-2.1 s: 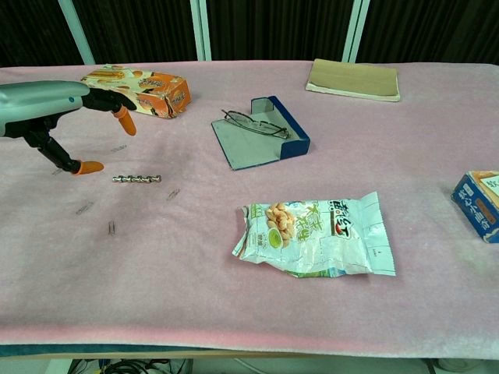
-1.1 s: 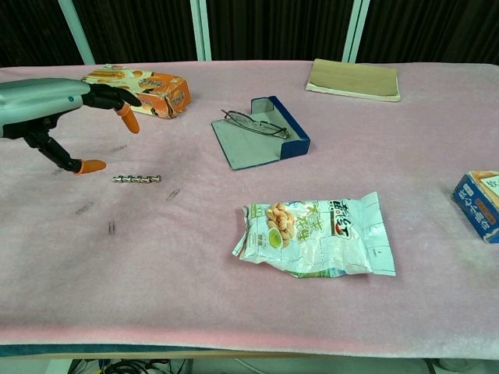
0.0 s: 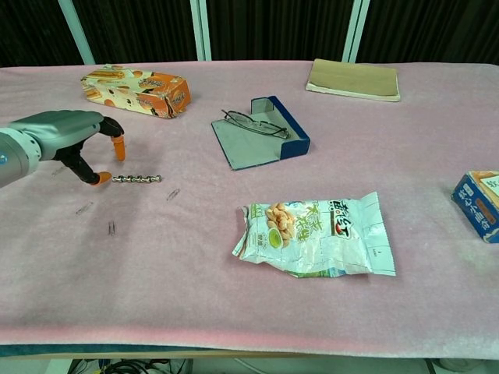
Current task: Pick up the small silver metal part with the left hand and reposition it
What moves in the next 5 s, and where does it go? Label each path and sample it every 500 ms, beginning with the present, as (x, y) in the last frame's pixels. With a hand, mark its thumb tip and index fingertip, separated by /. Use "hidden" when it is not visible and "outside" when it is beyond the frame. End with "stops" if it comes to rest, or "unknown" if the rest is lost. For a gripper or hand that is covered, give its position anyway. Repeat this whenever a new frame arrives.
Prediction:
silver beaded magnetic rod: (136, 179) (136, 179) (136, 179) (137, 179) (138, 179) (139, 179) (139, 180) (127, 175) (109, 162) (92, 147) (91, 134)
left robot hand: (110, 176)/(122, 160) (108, 182)/(115, 171) (112, 182)/(117, 175) (113, 184)/(116, 176) (116, 183)/(118, 177) (118, 183)/(120, 177) (119, 182)/(120, 176) (108, 168)/(111, 164) (92, 149)/(94, 145) (79, 133)/(82, 129) (81, 120)/(84, 116)

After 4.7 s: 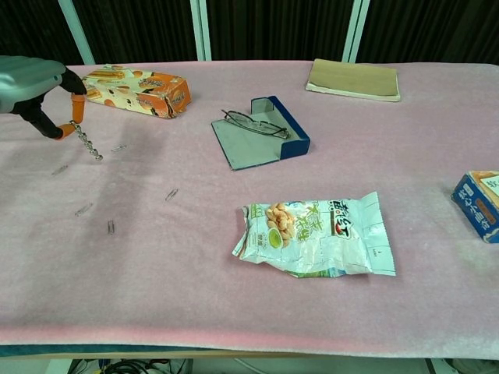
silver beaded magnetic rod: (86, 140) (95, 130) (98, 126) (93, 124) (25, 138) (17, 145) (37, 151) (49, 146) (54, 178) (62, 190) (76, 178)
metal paper clip: (119, 148) (119, 148) (117, 146) (110, 140) (47, 153) (40, 161) (58, 167) (74, 163) (79, 195) (83, 206) (99, 196)
metal paper clip: (60, 170) (60, 170) (60, 170) (60, 170) (60, 170) (60, 170) (61, 169) (74, 163) (79, 196) (83, 207) (99, 198)
metal paper clip: (84, 208) (84, 208) (84, 208) (84, 208) (84, 208) (84, 208) (84, 208) (84, 208) (84, 208) (84, 209) (99, 200)
left robot hand: (74, 127)/(77, 122) (85, 115)/(88, 111) (90, 112)/(92, 108) (83, 110)/(87, 106) (14, 123)/(16, 117) (4, 131)/(8, 127) (26, 137)/(30, 134) (37, 132)/(41, 128) (41, 164)/(46, 159) (54, 177)/(59, 173) (66, 164)/(71, 161)

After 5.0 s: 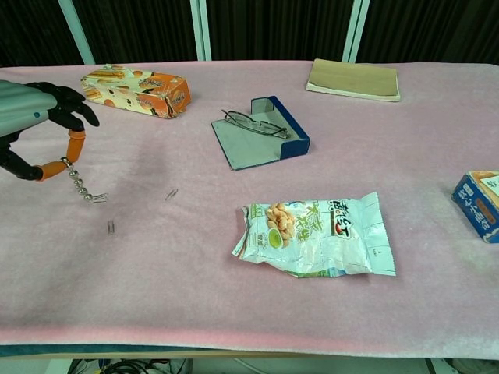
silver beaded magnetic rod: (76, 178) (88, 196) (100, 197) (126, 172) (157, 161) (163, 172) (159, 170) (170, 162) (180, 166) (169, 175) (149, 184)
metal paper clip: (99, 196) (110, 213) (122, 213) (147, 189) (175, 178) (180, 188) (178, 185) (189, 178) (199, 182) (190, 189) (174, 187)
metal paper clip: (99, 198) (110, 214) (122, 215) (147, 191) (175, 180) (180, 190) (178, 187) (189, 179) (199, 183) (190, 191) (173, 189)
metal paper clip: (99, 200) (110, 217) (122, 217) (147, 193) (174, 181) (180, 192) (177, 189) (188, 181) (199, 185) (189, 192) (172, 191)
metal paper clip: (111, 228) (111, 228) (114, 221) (137, 199) (165, 187) (170, 197) (167, 194) (180, 187) (191, 190) (182, 197) (172, 196)
metal paper clip: (172, 194) (172, 194) (172, 194) (172, 194) (172, 195) (169, 198) (164, 193) (177, 187) (188, 190) (179, 197) (171, 196)
left robot hand: (66, 164)/(71, 161) (77, 181)/(82, 178) (89, 182)/(94, 178) (116, 157)/(121, 154) (148, 146)/(153, 143) (155, 158)/(160, 155) (151, 156)/(155, 153) (161, 148)/(165, 145) (171, 153)/(175, 150) (157, 162)/(161, 159) (122, 172)/(158, 134)

